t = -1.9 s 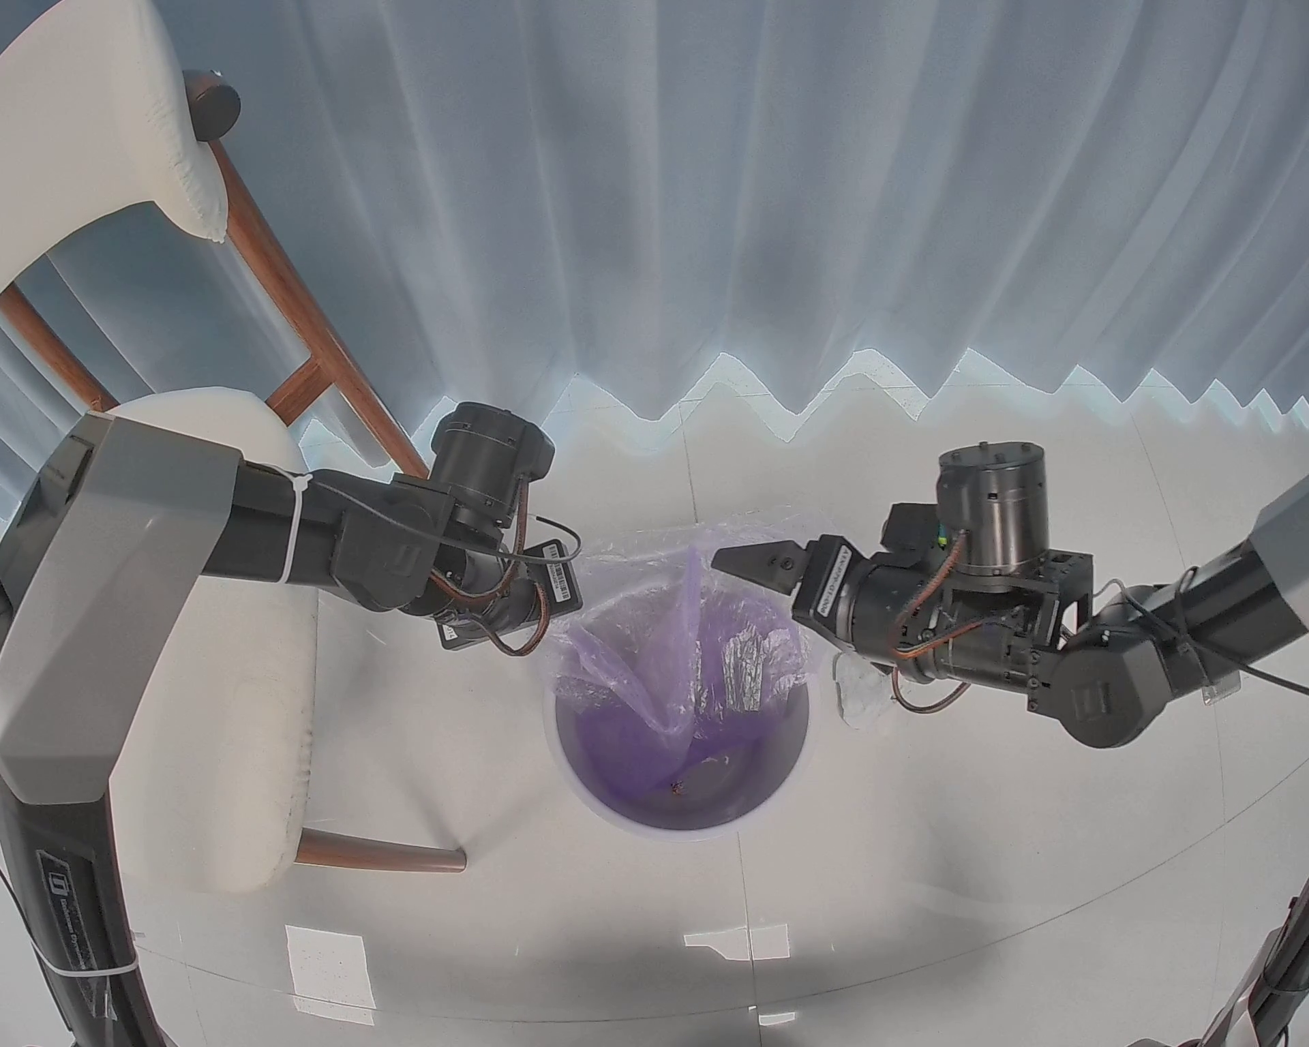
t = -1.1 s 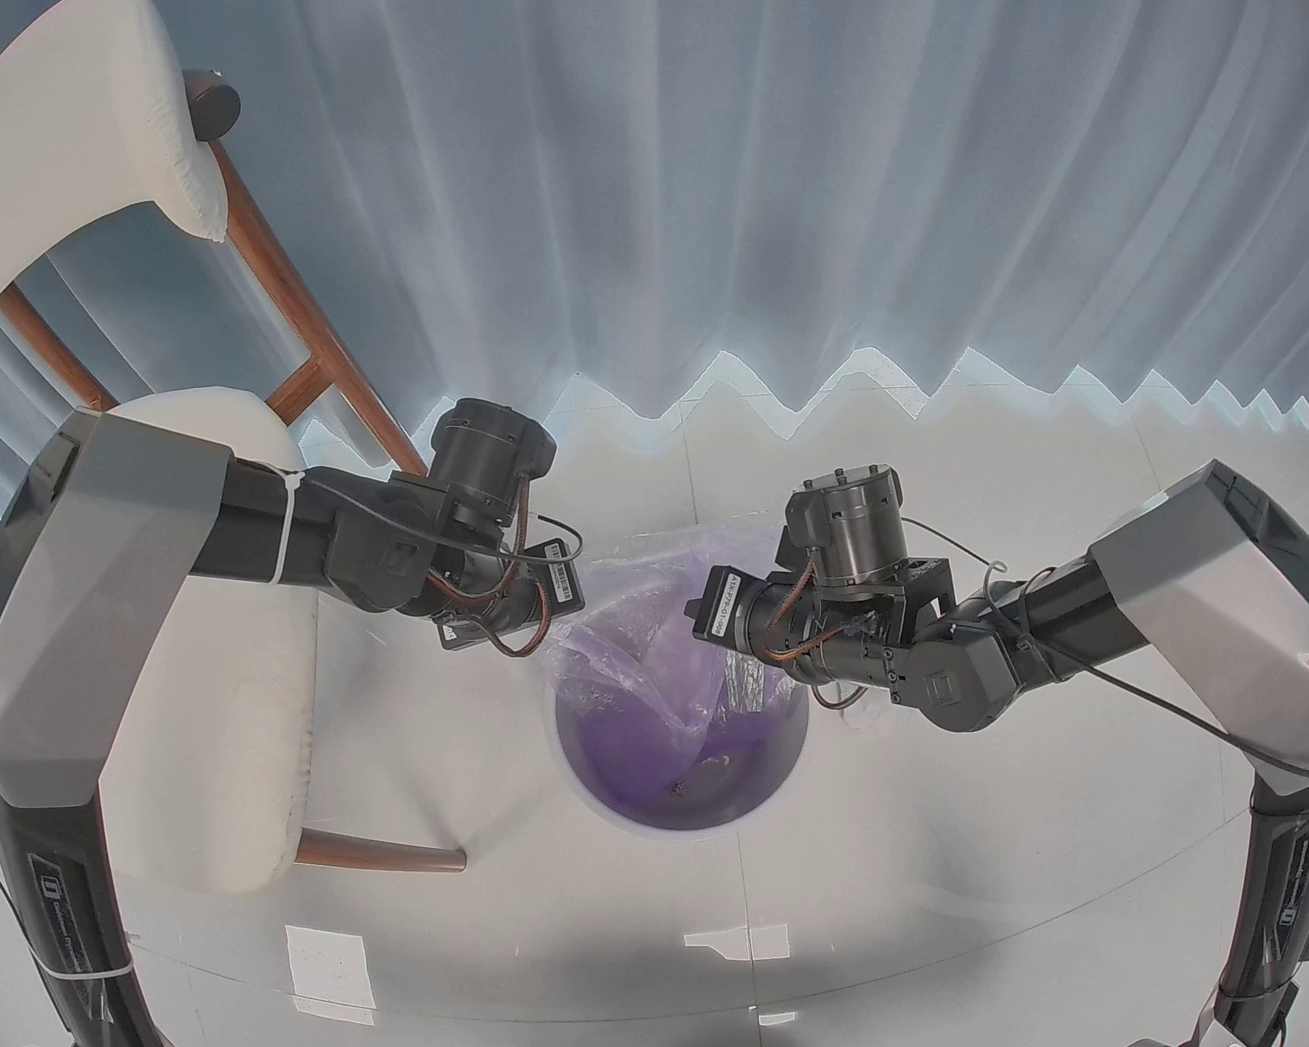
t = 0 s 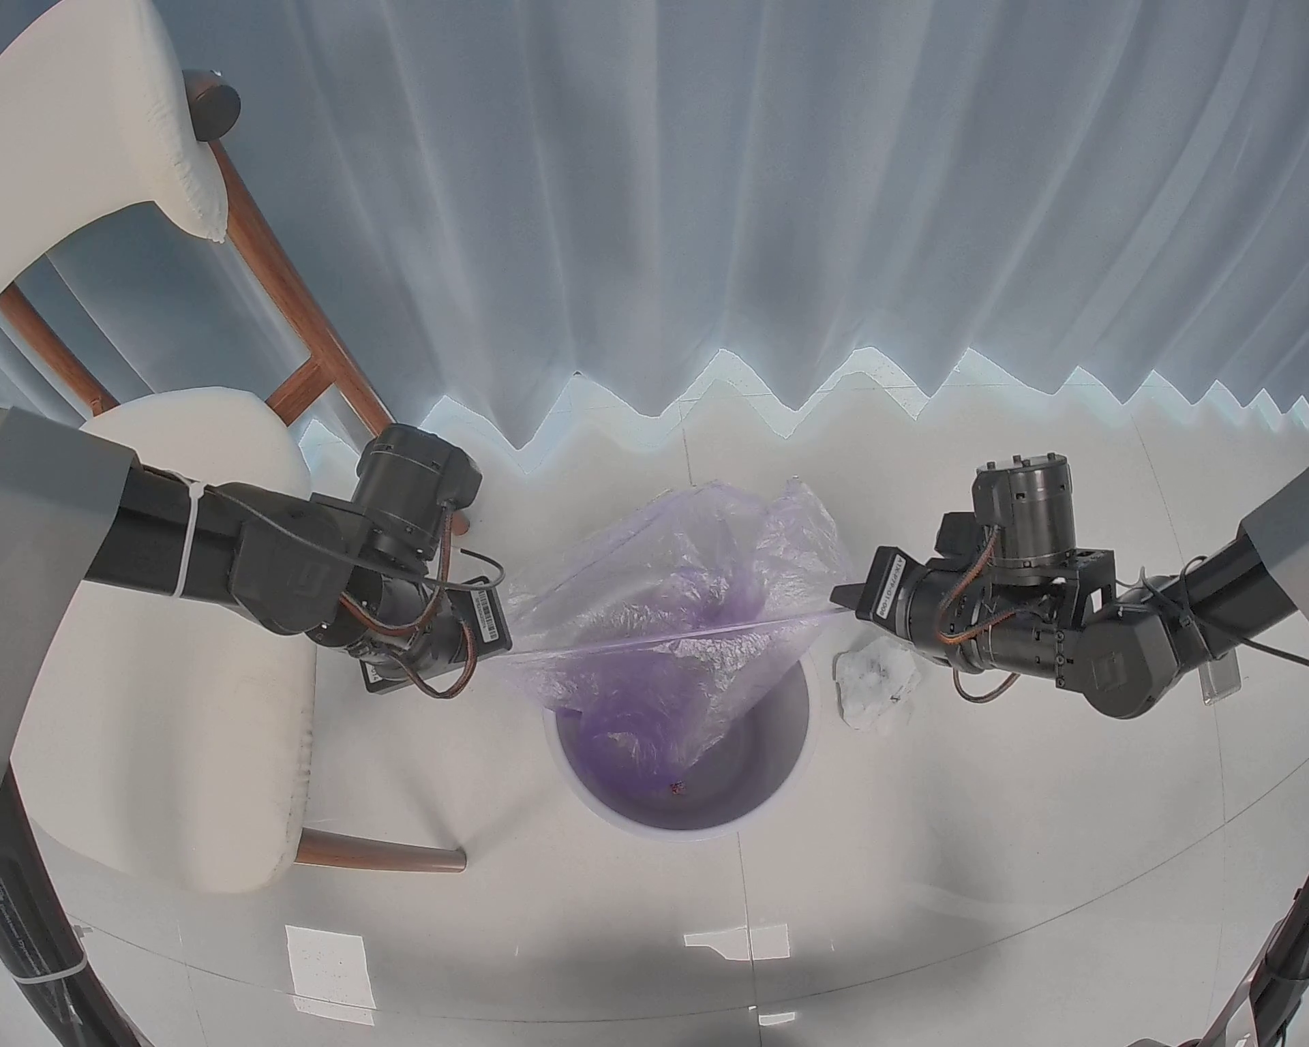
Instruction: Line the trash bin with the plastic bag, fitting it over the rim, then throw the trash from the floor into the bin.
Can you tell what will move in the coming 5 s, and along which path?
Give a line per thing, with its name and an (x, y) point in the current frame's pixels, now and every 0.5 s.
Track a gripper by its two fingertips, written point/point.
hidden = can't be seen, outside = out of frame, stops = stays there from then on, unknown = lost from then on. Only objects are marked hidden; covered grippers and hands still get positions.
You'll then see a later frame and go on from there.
purple plastic bag: (679, 628) (699, 647) (708, 681) (715, 733) (716, 746) (722, 737) (724, 720) stops
robot's left gripper: (462, 656)/(467, 654) (476, 728)/(482, 726) (486, 807)/(491, 806) (509, 843)/(514, 843) (511, 849)/(516, 849) (523, 823)/(528, 823) (472, 817)/(578, 812) (474, 767)/(588, 762) (525, 675)/(638, 692) (549, 686)/(660, 705) (601, 700)/(612, 702)
robot's right gripper: (843, 601)/(847, 603) (884, 685)/(888, 687) (880, 774)/(884, 775) (849, 834)/(853, 834) (847, 838)/(852, 839) (849, 813)/(853, 813) (818, 799)/(890, 805) (834, 780)/(911, 780) (863, 654)/(933, 652) (854, 649)/(923, 647) (840, 674)/(892, 670)

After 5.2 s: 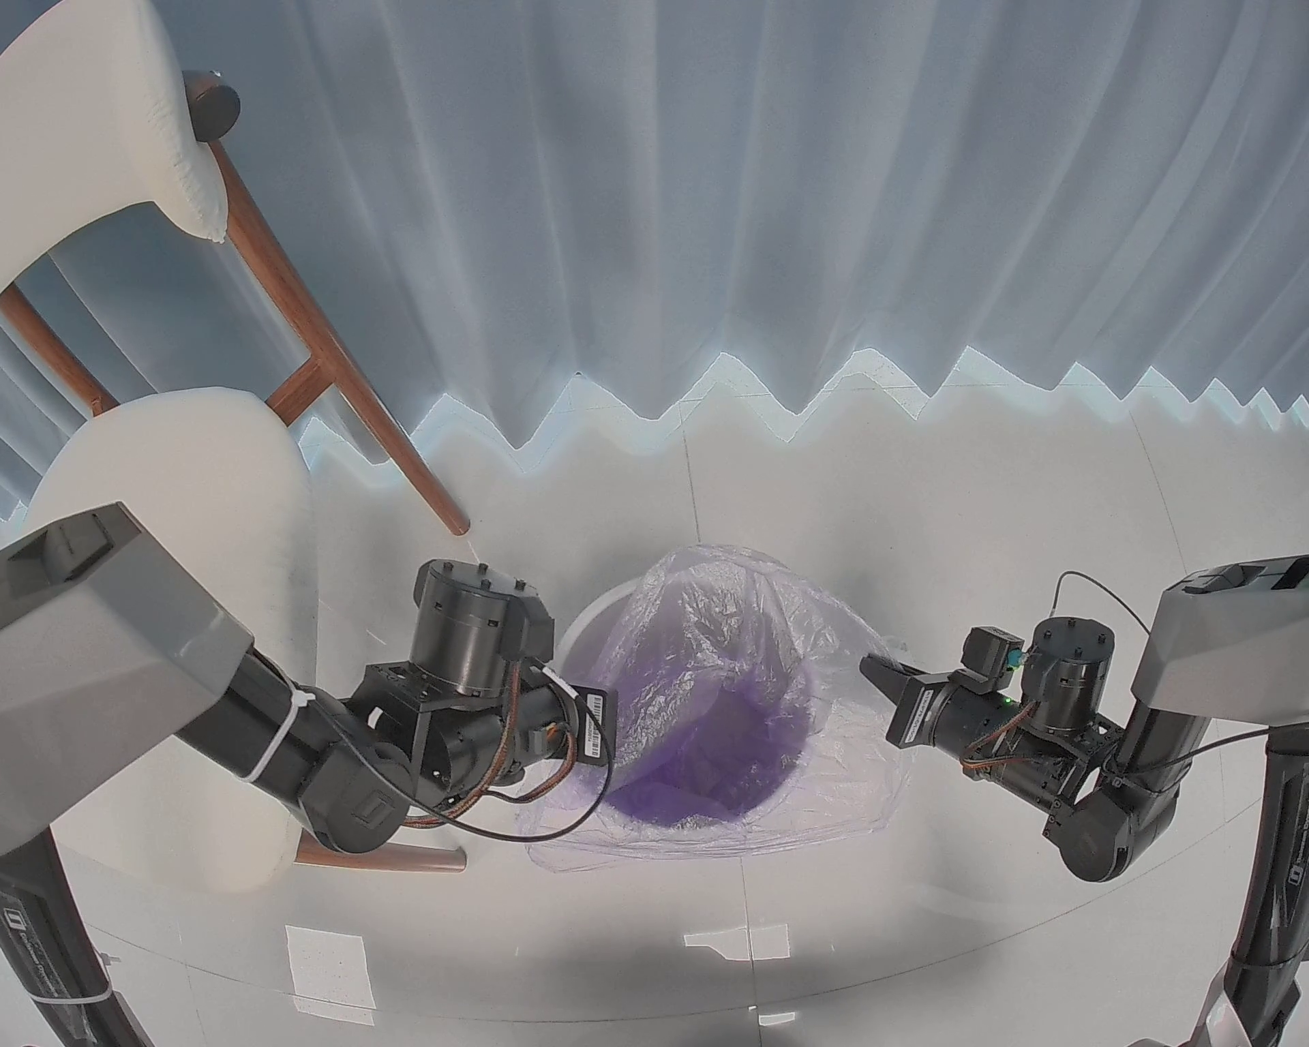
purple plastic bag: (724, 716) (709, 697) (695, 681) (694, 692) (693, 703) (696, 715) (698, 729) (700, 757) (709, 723) (713, 664) (701, 687)
round white trash bin: (681, 705) (681, 705) (681, 705) (681, 705) (681, 705) (682, 708) (685, 718) (695, 761) (710, 737) (714, 674) (700, 691)
robot's left gripper: (593, 692)/(598, 693) (553, 658)/(558, 659) (528, 617)/(533, 617) (512, 621)/(517, 621) (512, 638)/(517, 639) (529, 659)/(533, 659) (520, 693)/(525, 694) (474, 690)/(551, 703) (445, 673)/(553, 696) (431, 656)/(543, 679) (454, 675)/(571, 695)
robot's right gripper: (863, 671)/(868, 670) (857, 632)/(861, 632) (838, 602)/(842, 602) (827, 615)/(831, 615) (821, 639)/(825, 639) (820, 644)/(824, 644) (825, 661)/(829, 661) (804, 651)/(870, 654) (837, 627)/(903, 635) (851, 630)/(917, 638) (867, 658)/(933, 663)

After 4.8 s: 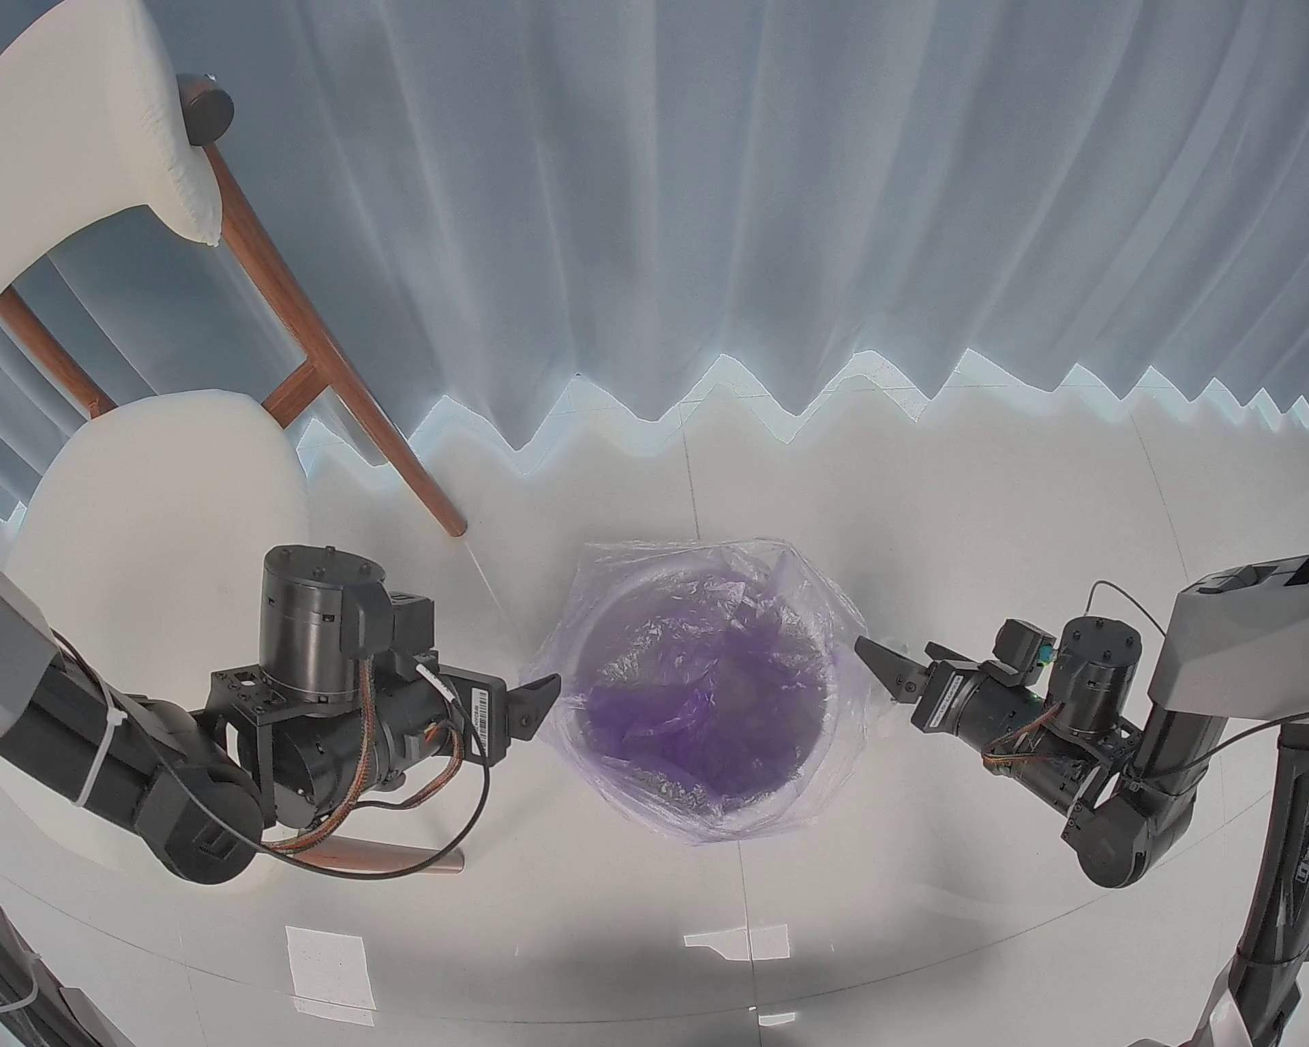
purple plastic bag: (701, 687) (701, 687) (700, 689) (693, 697) (697, 705) (708, 710) (709, 708) (708, 709) (700, 703) (666, 681) (645, 666)
round white trash bin: (700, 691) (700, 691) (700, 691) (700, 691) (700, 691) (700, 691) (700, 691) (700, 691) (697, 684) (662, 659) (639, 645)
robot's left gripper: (438, 657)/(552, 682) (472, 722)/(588, 738) (524, 714)/(595, 722) (520, 771)/(525, 773) (516, 800)/(522, 802) (532, 822)/(537, 823) (541, 820)/(546, 821) (494, 791)/(594, 823) (450, 771)/(567, 809) (417, 674)/(544, 703) (395, 622)/(512, 636)
robot's right gripper: (860, 651)/(927, 657) (872, 674)/(939, 677) (873, 674)/(940, 677) (872, 675)/(940, 678) (874, 669)/(942, 672) (880, 662)/(947, 665) (881, 660)/(948, 663) (882, 666)/(949, 669) (892, 692)/(959, 692) (914, 655)/(983, 656) (906, 680)/(980, 677)

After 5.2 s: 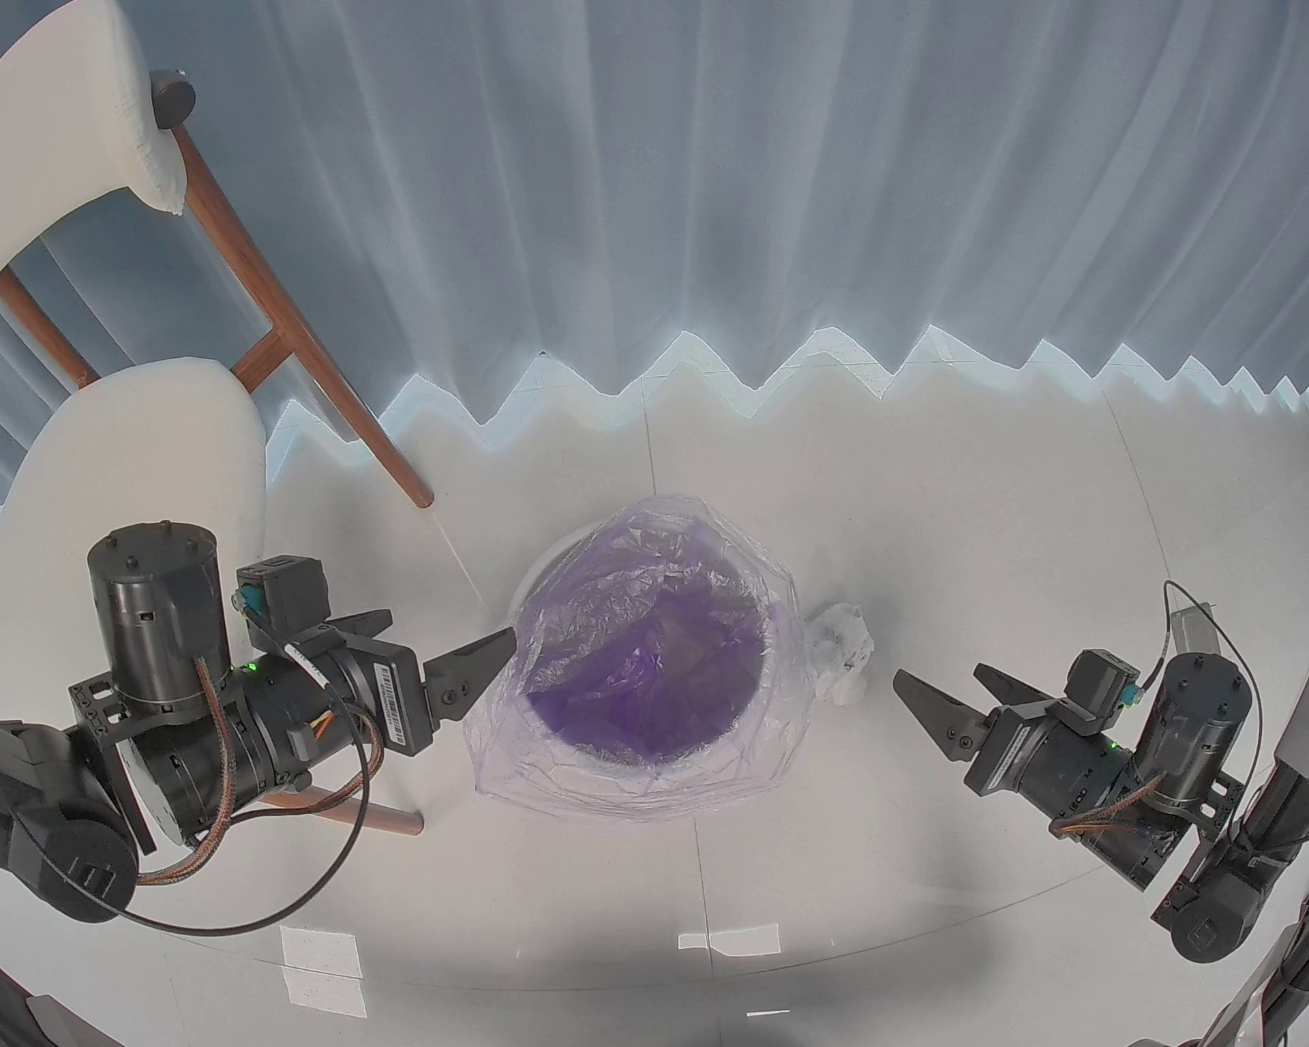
purple plastic bag: (644, 665) (645, 696) (646, 722) (646, 722) (646, 722) (646, 722) (646, 721) (642, 717) stops
round white trash bin: (638, 644) (640, 676) (642, 701) stops
robot's left gripper: (390, 617)/(508, 637) (389, 624)/(506, 649) (369, 662)/(482, 688) (385, 667)/(495, 725) (479, 632)/(584, 684) (518, 620)/(615, 679) (533, 635)/(594, 672) (544, 622)/(549, 625) (488, 589)/(493, 591) (483, 609)/(488, 611) (473, 626)/(477, 627)
robot's right gripper: (899, 689)/(975, 682) (917, 714)/(992, 704) (932, 725)/(1006, 713) (936, 728)/(1009, 715) (939, 727)/(1011, 715) (945, 724)/(1016, 715) (944, 729)/(1016, 718) (946, 726)/(1018, 717) (956, 719)/(1027, 711) stops

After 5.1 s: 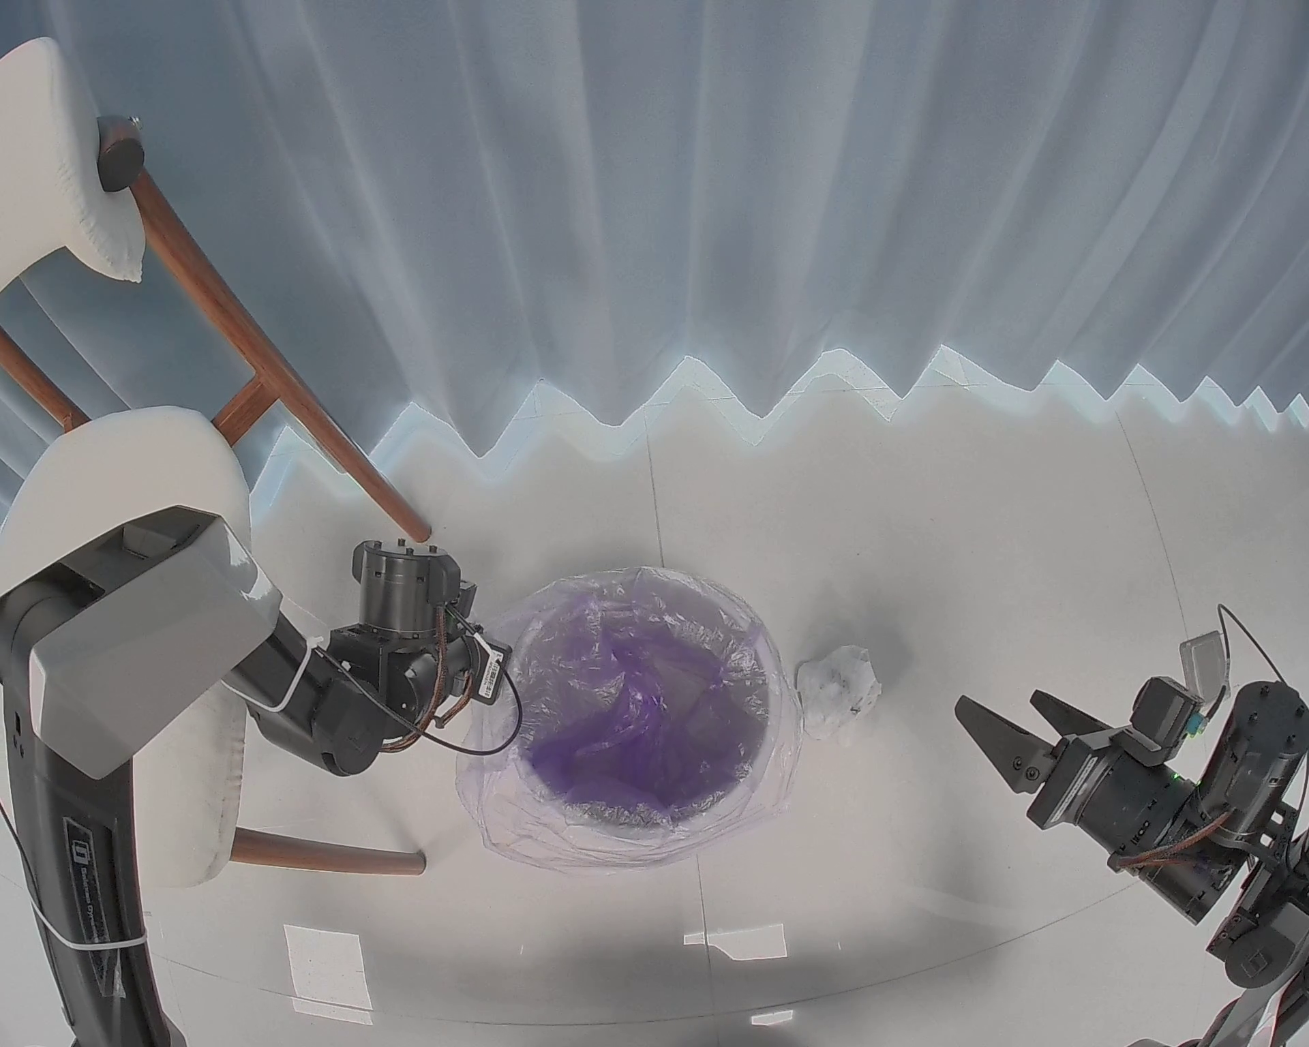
robot's left gripper: (471, 629)/(476, 630) (449, 655)/(460, 659) (389, 619)/(483, 656) (413, 713)/(506, 768) (407, 712)/(500, 761) (438, 748)/(459, 760) (449, 769)/(454, 771) (471, 780)/(476, 782) (493, 777)/(497, 779) (511, 771)/(516, 773) (494, 789)/(499, 791)
robot's right gripper: (961, 716)/(1031, 709) (961, 719)/(1032, 713) (961, 719)/(1032, 714) (961, 718)/(1032, 714) (963, 716)/(1033, 714) (965, 713)/(1034, 713) (970, 708)/(1038, 709) (980, 708)/(1049, 712) (953, 746)/(1020, 760) (870, 796)/(939, 803) (805, 792)/(877, 793)

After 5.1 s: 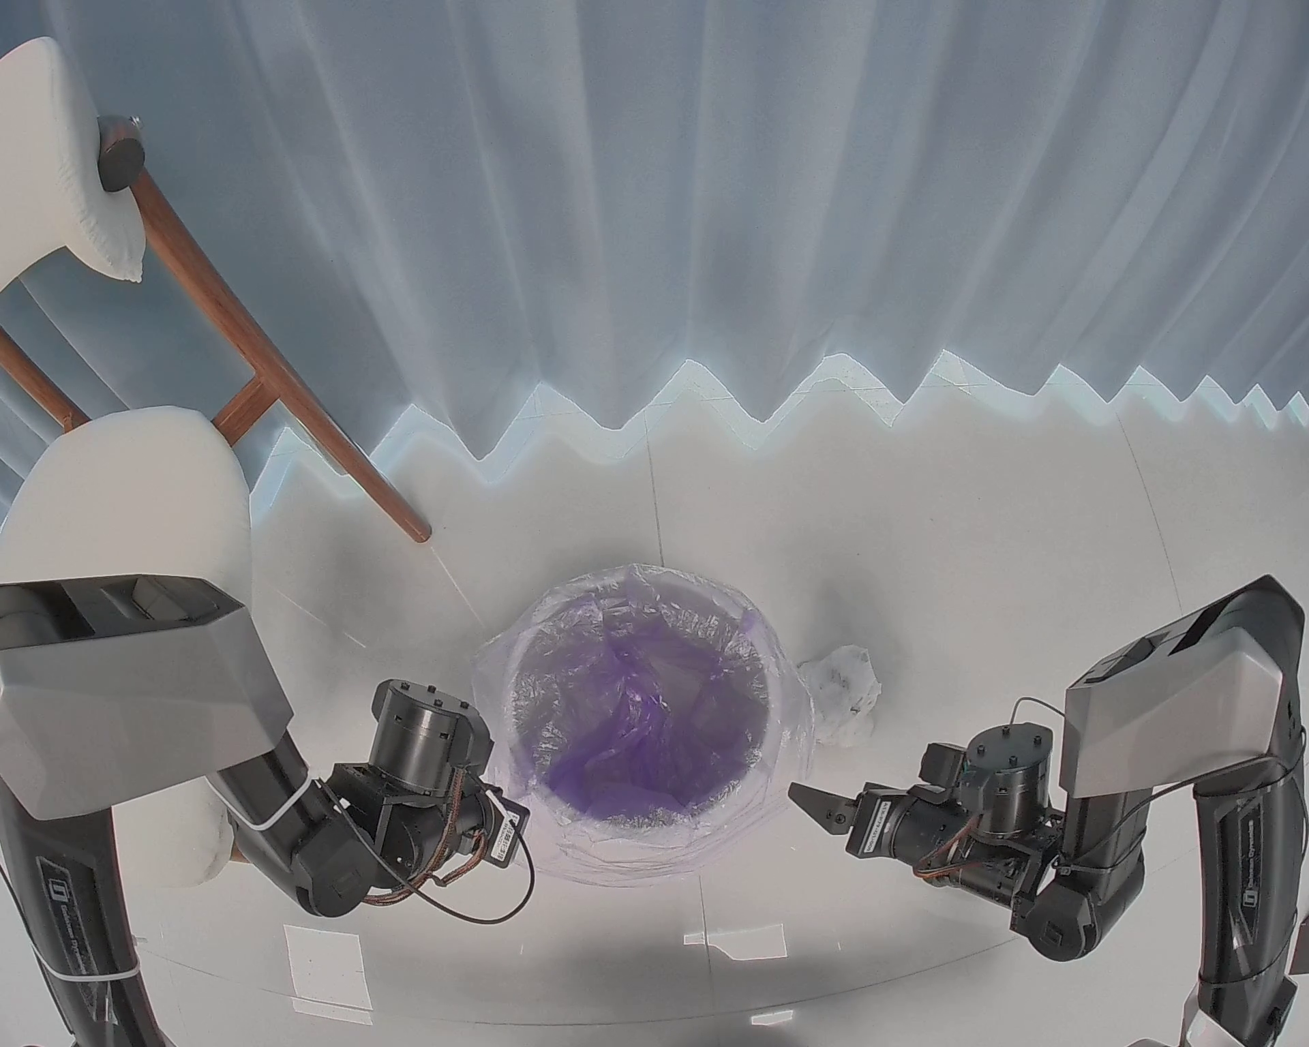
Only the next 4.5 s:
robot's left gripper: (491, 790)/(496, 792) (486, 793)/(490, 795) (484, 795)/(488, 797) (462, 805)/(467, 807) (457, 808)/(462, 810) (460, 817)/(464, 819) (386, 794)/(459, 817) (393, 792)/(486, 803) (454, 763)/(514, 769) (502, 760)/(506, 761)
robot's right gripper: (795, 797)/(867, 798) (765, 781)/(836, 783) (793, 765)/(797, 765) (802, 775)/(807, 775) (806, 799)/(811, 798) stops

